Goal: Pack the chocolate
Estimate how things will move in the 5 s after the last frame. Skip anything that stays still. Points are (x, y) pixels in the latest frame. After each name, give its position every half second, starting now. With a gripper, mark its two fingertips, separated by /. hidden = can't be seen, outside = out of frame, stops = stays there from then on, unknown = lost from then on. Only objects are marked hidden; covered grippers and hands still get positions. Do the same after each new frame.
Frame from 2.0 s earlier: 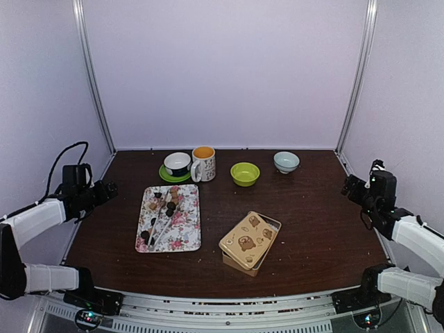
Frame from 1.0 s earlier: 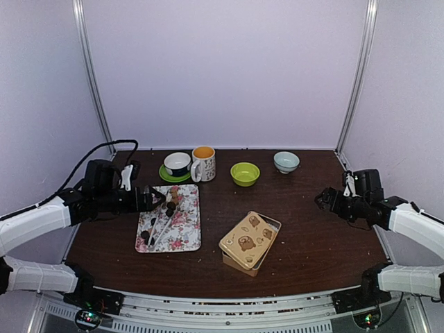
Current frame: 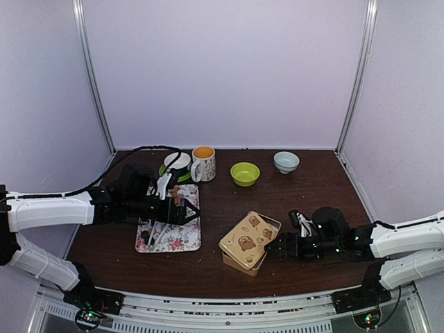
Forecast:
bear-print tin lid: (248, 240) (229, 227) (221, 223) (223, 223) (226, 216) (234, 189) (237, 183) (245, 185) (273, 202) (294, 222) (291, 230)
tan tin box with paper cups: (252, 243) (236, 231) (230, 227) stops
robot's left gripper: (180, 211)/(200, 214) (185, 217)/(203, 217) (185, 217)/(201, 216) (197, 224)/(203, 223) (201, 219)/(203, 218) (202, 196)/(203, 195) (204, 192)/(205, 191) (203, 197)/(206, 192) (196, 199)/(204, 195) (184, 199)/(198, 200) (166, 193)/(181, 192)
robot's right gripper: (265, 249)/(282, 253) (228, 234)/(245, 241) (230, 227)/(247, 235) (237, 225)/(255, 232) (240, 217)/(258, 224) (251, 195)/(260, 203) (248, 190)/(250, 196) (253, 189)/(253, 191) (275, 195)/(275, 195) (294, 218)/(294, 218) (278, 229)/(279, 229)

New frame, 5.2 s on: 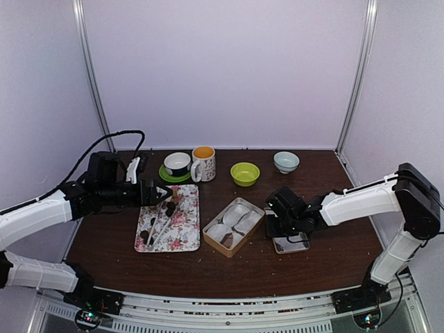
bear-print tin lid: (287, 230) (275, 227) stops
tan tin box with paper cups: (233, 227) (226, 225) stops
robot's left gripper: (158, 195)/(172, 193) (149, 199)/(167, 195) (142, 209)/(163, 208) (145, 216)/(168, 219) (146, 223)/(168, 228) (149, 222)/(170, 229) (151, 225)/(168, 230) (154, 225)/(168, 230) (152, 215)/(165, 219) (162, 224)/(174, 227) (160, 226)/(169, 228)
robot's right gripper: (269, 229)/(269, 229) (246, 221)/(252, 222) (254, 201)/(271, 199) (275, 190)/(302, 186) (304, 190)/(331, 186) (312, 200)/(338, 199) (313, 196)/(338, 196) (313, 196)/(338, 196) stops

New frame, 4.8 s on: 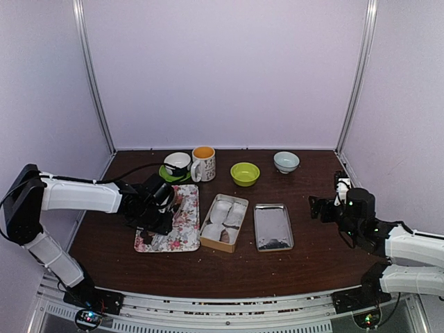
white-handled metal tongs: (167, 221) (163, 216) (171, 208) (198, 213) (203, 214) (202, 215) (200, 216) (191, 208) (178, 213) (168, 219) (164, 218)
dark round chocolate: hidden (170, 204) (184, 194) (216, 198) (219, 200) (221, 203) (226, 207) (221, 207) stops
robot's left gripper: (161, 226)/(171, 229) (156, 222)/(165, 224) (164, 213)/(173, 215) (193, 217)/(200, 221) (195, 218)/(202, 221) (193, 217)/(202, 221) (192, 216)/(202, 221) (181, 208)/(191, 212) (168, 213)/(178, 218) (159, 223)/(169, 228) (151, 223)/(162, 226)
robot's right gripper: (310, 198)/(335, 197) (310, 198)/(335, 197) (309, 198)/(334, 197) (309, 198)/(334, 197) (309, 198)/(334, 197) (309, 198)/(333, 197) (309, 198)/(333, 197) (305, 194)/(329, 192) (303, 189)/(328, 186) (294, 185)/(318, 182) (258, 187)/(284, 182)

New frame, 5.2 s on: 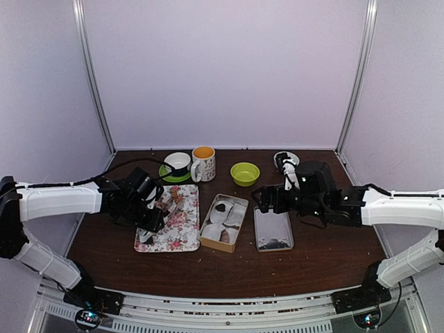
white-handled metal tongs: (162, 217) (164, 213) (165, 212) (165, 212) (166, 211) (166, 211) (166, 211) (171, 211) (184, 214) (196, 220) (204, 221)
caramel-colored chocolate: (175, 200) (175, 200) (175, 200) (175, 200) (175, 200) (177, 198) (182, 196) (192, 194) (209, 196) (223, 203) (229, 206)
robot's left gripper: (152, 223)/(163, 225) (157, 217)/(167, 220) (159, 217)/(169, 219) (159, 217)/(169, 219) (159, 218)/(169, 220) (160, 217)/(168, 219) (160, 217)/(167, 219) (166, 215)/(172, 217) (178, 220)/(183, 222) (188, 226)/(194, 229) (198, 226)/(204, 229)
robot's right gripper: (252, 195)/(278, 191) (242, 220)/(263, 220) (236, 218)/(247, 221) (238, 221)/(243, 222) (237, 219)/(242, 220) (242, 203)/(253, 202) (285, 192)/(299, 191) (310, 188)/(327, 185) (327, 178)/(344, 177) (333, 177)/(351, 177) (334, 173)/(352, 173)

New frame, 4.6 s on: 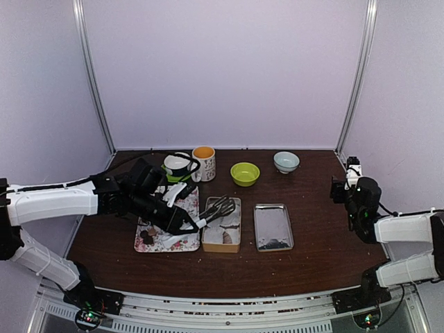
white-handled metal tongs: (199, 222) (206, 220) (210, 220) (211, 219) (212, 218) (214, 217) (195, 201) (171, 198) (163, 207) (159, 214) (157, 215)
caramel-colored chocolate: (226, 206) (231, 206) (233, 207) (234, 206) (234, 207) (232, 215) stops
robot's left gripper: (192, 227)/(197, 230) (201, 225)/(207, 227) (204, 224)/(210, 227) (204, 223)/(210, 226) (206, 221)/(212, 224) (205, 219)/(213, 224) (194, 201)/(202, 204) (164, 201)/(172, 203) (151, 217)/(160, 218) (152, 221)/(160, 222) (150, 222)/(159, 223)

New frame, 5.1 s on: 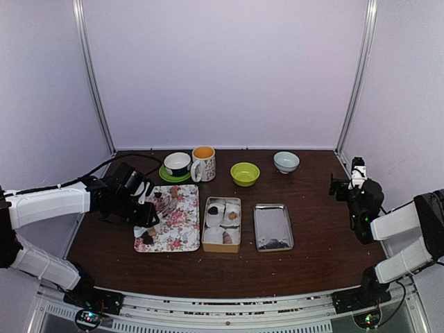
white-handled metal tongs: (155, 214) (153, 217) (151, 221) (151, 222) (151, 223) (155, 218) (161, 213) (175, 214) (184, 221) (185, 230) (185, 234)
dark round chocolate: (164, 215) (162, 212) (160, 212) (163, 212) (165, 212) (173, 204) (184, 198) (202, 196) (213, 208) (214, 219) (214, 232)
robot's left gripper: (148, 220)/(158, 221) (144, 223)/(155, 224) (143, 227)/(153, 227) (144, 228)/(153, 228) (145, 228)/(153, 228) (150, 223)/(157, 223) (156, 218)/(162, 218) (168, 218)/(174, 219) (178, 225)/(184, 227) (178, 234)/(184, 236) (179, 239)/(184, 242)

